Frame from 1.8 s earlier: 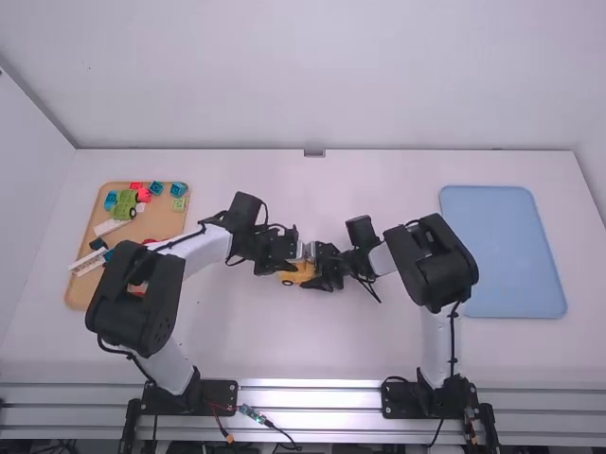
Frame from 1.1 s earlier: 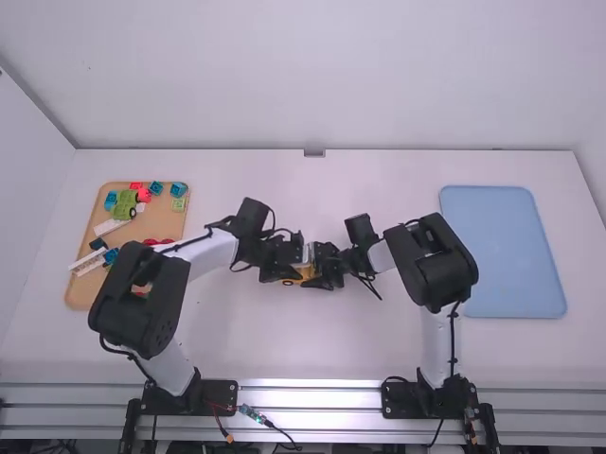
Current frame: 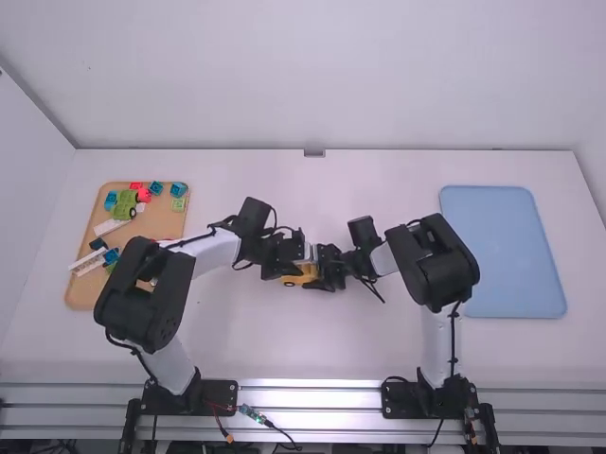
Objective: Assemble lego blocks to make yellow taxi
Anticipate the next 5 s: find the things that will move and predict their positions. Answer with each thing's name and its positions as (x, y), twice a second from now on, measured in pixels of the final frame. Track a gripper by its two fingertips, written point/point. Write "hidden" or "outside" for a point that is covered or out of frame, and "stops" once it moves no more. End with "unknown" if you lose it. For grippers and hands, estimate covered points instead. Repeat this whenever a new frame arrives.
yellow lego taxi: (301, 271) (302, 272) (302, 272) (304, 272) (305, 271) (302, 271) (300, 270) (299, 270) (309, 260) (322, 246) (334, 233)
robot's left gripper: (301, 262)/(301, 271) (305, 264)/(304, 273) (304, 265)/(304, 274) (305, 265)/(305, 274) (306, 263)/(306, 276) (290, 239)/(293, 276) (248, 215)/(257, 250) (251, 221)/(258, 258) stops
robot's right gripper: (303, 284)/(302, 263) (304, 284)/(303, 263) (304, 284)/(303, 263) (304, 284)/(303, 263) (305, 283)/(304, 263) (304, 281)/(303, 260) (298, 282)/(299, 248) (292, 284)/(295, 251) (291, 283)/(293, 256) (292, 278)/(294, 259) (325, 244)/(333, 226)

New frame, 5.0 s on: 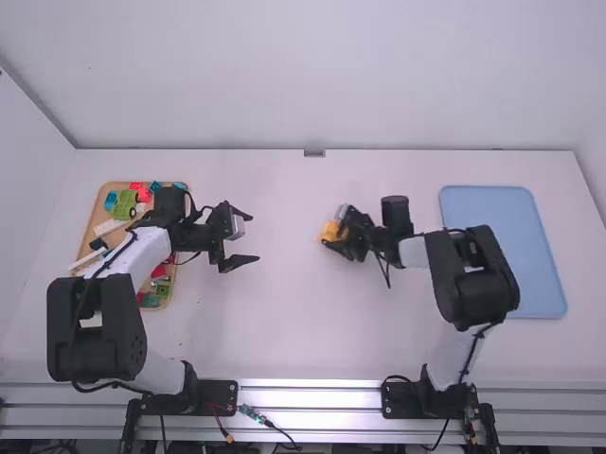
yellow lego taxi: (334, 233) (431, 228) (474, 235) (479, 240) (482, 240) (482, 246) hidden hidden (482, 247) stops
robot's left gripper: (252, 219)/(258, 257) (251, 214)/(258, 252) (250, 211)/(258, 248) (250, 212)/(258, 249) (249, 212)/(258, 249) (234, 187)/(255, 216) (193, 184)/(229, 189) (196, 204)/(229, 207) (195, 237)/(216, 239) (202, 273)/(209, 274) (204, 274)/(204, 274)
robot's right gripper: (325, 244)/(333, 226) (423, 220)/(441, 210) (470, 238)/(492, 234) (466, 237)/(486, 234) (463, 238)/(497, 236) (467, 228)/(504, 226) (443, 212)/(485, 210) (429, 215)/(465, 216) (418, 251)/(439, 251) (420, 279)/(427, 279) (431, 266)/(431, 266)

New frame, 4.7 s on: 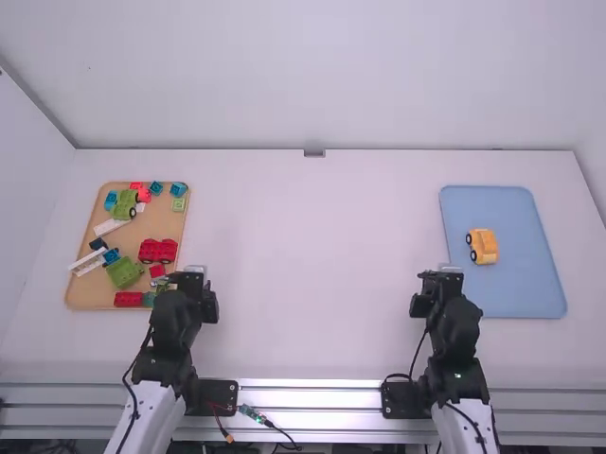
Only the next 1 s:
robot's left gripper: (206, 283)/(208, 283) (201, 269)/(201, 269) (196, 262)/(196, 262)
robot's right gripper: (426, 272)/(428, 272) (433, 263)/(433, 263) (436, 260)/(436, 260)

